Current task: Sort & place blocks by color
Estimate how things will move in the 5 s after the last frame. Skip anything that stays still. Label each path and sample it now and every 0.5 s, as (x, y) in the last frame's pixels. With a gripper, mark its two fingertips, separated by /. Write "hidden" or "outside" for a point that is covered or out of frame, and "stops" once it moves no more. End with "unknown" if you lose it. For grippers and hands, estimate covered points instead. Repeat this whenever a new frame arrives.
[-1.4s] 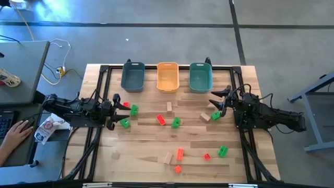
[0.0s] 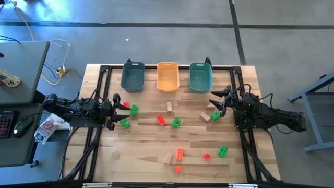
robot's left gripper: (131, 111)/(130, 116) (131, 111)/(130, 116) (131, 111)/(130, 116) (131, 111)/(130, 116) (131, 111)/(130, 116) (131, 111)/(130, 116) (131, 110)/(130, 115) (131, 105)/(131, 110) (131, 105)/(131, 110) (131, 102)/(131, 107) (130, 100)/(131, 105)
robot's right gripper: (209, 100)/(211, 93) (209, 100)/(211, 93) (209, 100)/(211, 93) (209, 100)/(211, 93) (209, 100)/(211, 93) (209, 100)/(211, 93) (209, 99)/(211, 93) (213, 95)/(215, 89) (210, 99)/(214, 94) (204, 110)/(208, 105) (203, 115)/(208, 110)

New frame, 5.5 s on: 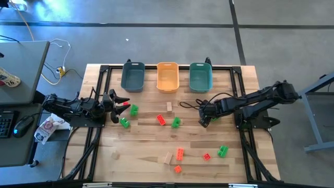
robot's right gripper: (203, 118)/(207, 112) (203, 119)/(207, 114) (203, 118)/(205, 116) (188, 103)/(190, 100) (194, 77)/(197, 75) (200, 77)/(203, 75) (200, 79)/(203, 78) (199, 79)/(204, 76) (195, 75)/(200, 71) stops

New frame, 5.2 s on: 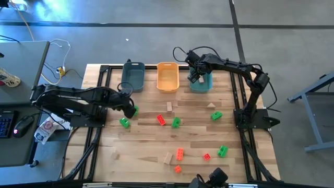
green toy brick: (134, 110) hidden hidden (134, 110) hidden hidden hidden hidden (146, 101) stops
robot's left gripper: (129, 105)/(132, 108) (129, 106)/(133, 109) (128, 109)/(134, 112) (130, 110)/(136, 113) (130, 111)/(135, 114) (134, 111)/(136, 113) (141, 105)/(142, 106) (141, 101)/(141, 101) (141, 100)/(144, 104) (143, 100)/(147, 105) (143, 101)/(147, 107)
robot's right gripper: (197, 74)/(201, 70) (198, 73)/(202, 69) (198, 73)/(202, 69) (198, 73)/(202, 69) (198, 74)/(202, 70) (197, 77)/(201, 72) (195, 86)/(198, 81) (195, 91)/(198, 86) stops

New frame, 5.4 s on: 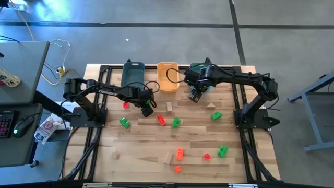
green toy brick: (148, 103) (147, 102) (146, 92) (140, 78) (138, 77) (138, 79) (138, 79) hidden hidden hidden hidden
robot's left gripper: (144, 103)/(147, 107) (145, 104)/(146, 106) (144, 92)/(146, 94) (135, 78)/(137, 80) (133, 80)/(135, 82) (134, 82)/(137, 84) (134, 82)/(138, 85) (136, 82)/(140, 85) (139, 82)/(143, 86) stops
robot's right gripper: (196, 93)/(199, 88) (194, 99)/(198, 93) (193, 104)/(196, 99) (193, 115)/(196, 109) (200, 124)/(203, 119) (205, 142)/(208, 136) (205, 153)/(209, 148) (206, 156)/(211, 151) (204, 158)/(209, 153) (203, 159)/(209, 155) (204, 158)/(207, 156)

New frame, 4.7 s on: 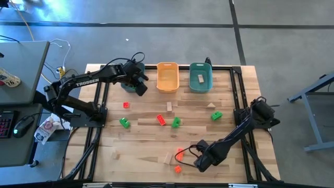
small red toy brick: hidden hidden hidden (173, 104) (171, 93) (169, 80) (170, 79) hidden hidden hidden hidden
robot's left gripper: (139, 83)/(143, 87) (140, 84)/(144, 88) (142, 86)/(145, 91) (139, 92)/(142, 97) (137, 97)/(138, 103) (133, 103)/(134, 109) (130, 114)/(129, 121) (125, 125)/(123, 131) (119, 133)/(117, 140) (116, 146)/(113, 153) (115, 150)/(112, 158)
robot's right gripper: (204, 160)/(209, 155) (201, 154)/(203, 152) (187, 131)/(189, 129) (174, 111)/(176, 108) (168, 89)/(169, 87) (168, 78)/(170, 75) (169, 82)/(171, 80) (168, 84)/(172, 79) (165, 84)/(169, 79) (160, 86)/(164, 80) (158, 93)/(162, 87)

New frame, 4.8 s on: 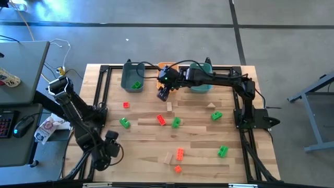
robot's left gripper: (115, 150)/(112, 157) (116, 153)/(113, 160) (117, 152)/(115, 159) (116, 152)/(114, 158) (118, 155)/(117, 158) (122, 154)/(121, 157) (131, 143)/(130, 146) (138, 130)/(137, 133) (141, 121)/(140, 125) (142, 121)/(142, 125) (147, 119)/(146, 123)
robot's right gripper: (159, 90)/(162, 84) (158, 94)/(161, 88) (157, 96)/(161, 89) (158, 96)/(161, 90) (160, 100)/(162, 94) (164, 113)/(165, 106) (170, 118)/(168, 110) (176, 116)/(174, 109) (183, 116)/(182, 108) (192, 115)/(192, 107) (192, 116)/(193, 108)

